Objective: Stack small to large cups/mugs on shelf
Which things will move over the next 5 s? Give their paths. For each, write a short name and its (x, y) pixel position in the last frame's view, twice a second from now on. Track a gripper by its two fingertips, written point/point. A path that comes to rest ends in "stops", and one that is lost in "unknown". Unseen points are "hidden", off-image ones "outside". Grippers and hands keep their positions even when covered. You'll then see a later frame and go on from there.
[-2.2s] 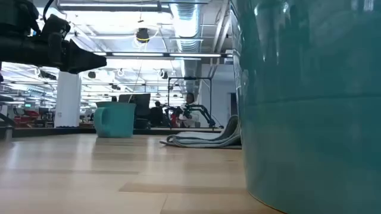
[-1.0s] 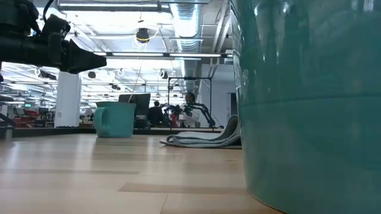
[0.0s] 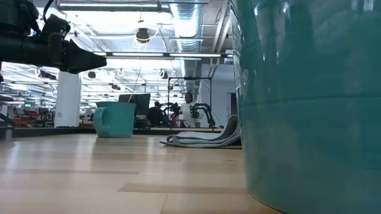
robot's right gripper: (298, 59)/(293, 65) (298, 59)/(293, 65) (298, 59)/(293, 65) (298, 59)/(293, 65) (298, 59)/(293, 65) (298, 59)/(293, 65) (298, 59)/(293, 66) (295, 55)/(293, 63) (302, 26)/(303, 33) (304, 19)/(305, 27) (293, 9)/(295, 20)

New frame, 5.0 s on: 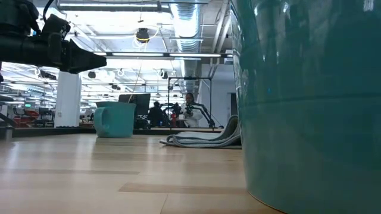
robot's left gripper: (106, 65)/(105, 62) (106, 65)/(105, 62) (106, 65)/(105, 62) (106, 65)/(105, 61) (106, 66)/(105, 61) (106, 66)/(105, 61) (104, 46)/(103, 40) (113, 39)/(114, 33) (134, 46)/(132, 39) (143, 53)/(140, 47) (141, 57)/(139, 51)
robot's right gripper: (293, 9)/(295, 20) (284, 41)/(282, 53) (266, 51)/(263, 60) (257, 57)/(255, 64) (257, 59)/(257, 66) (252, 66)/(252, 72) (251, 67)/(251, 72) (251, 67)/(251, 73) (251, 69)/(252, 74) (254, 25)/(249, 36) outside/(255, 13)

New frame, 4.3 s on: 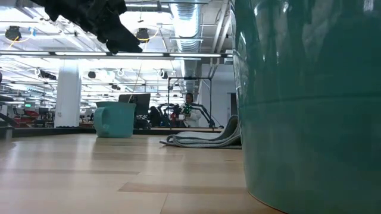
robot's left gripper: (141, 51)/(139, 45) (142, 54)/(140, 48) (141, 59)/(138, 53) (140, 60)/(137, 54) (135, 66)/(131, 60) (134, 66)/(130, 61) (134, 66)/(130, 61) (132, 68)/(128, 63) stops
robot's right gripper: (249, 52)/(248, 60) outside/(254, 14) outside/(262, 17) outside outside/(255, 21) outside/(252, 22) outside/(253, 23) outside/(274, 37) (302, 25)/(292, 67) (292, 39)/(288, 56) (286, 50)/(286, 51)

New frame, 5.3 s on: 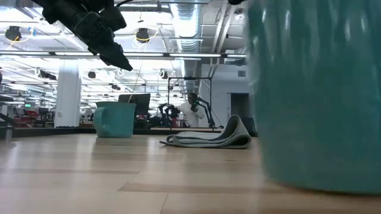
large teal mug with white handle: (326, 92) (286, 50) (245, 8) (252, 3) (261, 3) (298, 20) (332, 41) (343, 73) (327, 88) (322, 92) (317, 96)
robot's left gripper: (131, 69)/(127, 64) (131, 69)/(127, 64) (131, 70)/(126, 65) (131, 70)/(127, 65) (131, 70)/(127, 65) (133, 69)/(129, 64) (140, 61)/(137, 56) (142, 59)/(141, 54) (142, 60)/(140, 54) (138, 64)/(138, 60) (137, 66)/(136, 61)
robot's right gripper: (289, 60)/(288, 61) (253, 17)/(253, 17) outside outside outside outside (329, 34)/(329, 34) (334, 61)/(334, 61) (312, 79)/(311, 79) (301, 88)/(301, 88) (299, 88)/(298, 88)

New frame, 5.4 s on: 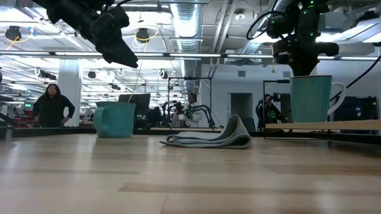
robot's right gripper: (298, 88)/(298, 88) (295, 88)/(293, 89) (294, 89)/(292, 89) (293, 98)/(290, 98) (292, 97)/(289, 97) (291, 97)/(288, 97) (291, 97)/(288, 97) (295, 98)/(285, 97) (294, 92)/(283, 91) (287, 70)/(279, 68) (270, 10)/(264, 15)

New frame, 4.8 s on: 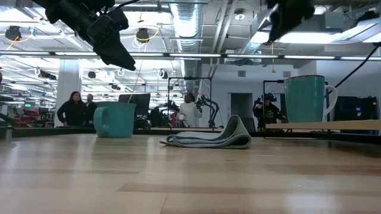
robot's left gripper: (134, 69)/(134, 64) (142, 59)/(138, 54) (143, 52)/(137, 44) (146, 44)/(139, 37) (133, 36)/(129, 24) (91, 20)/(85, 3) (10, 26)/(20, 11) outside outside outside outside
robot's right gripper: (271, 42)/(266, 43) outside outside (307, 3)/(292, 14) (303, 16)/(290, 25) (296, 22)/(286, 30) (295, 16)/(286, 25) (298, 28)/(287, 36) (302, 25)/(290, 33) (306, 24)/(292, 32) (306, 24)/(292, 32)

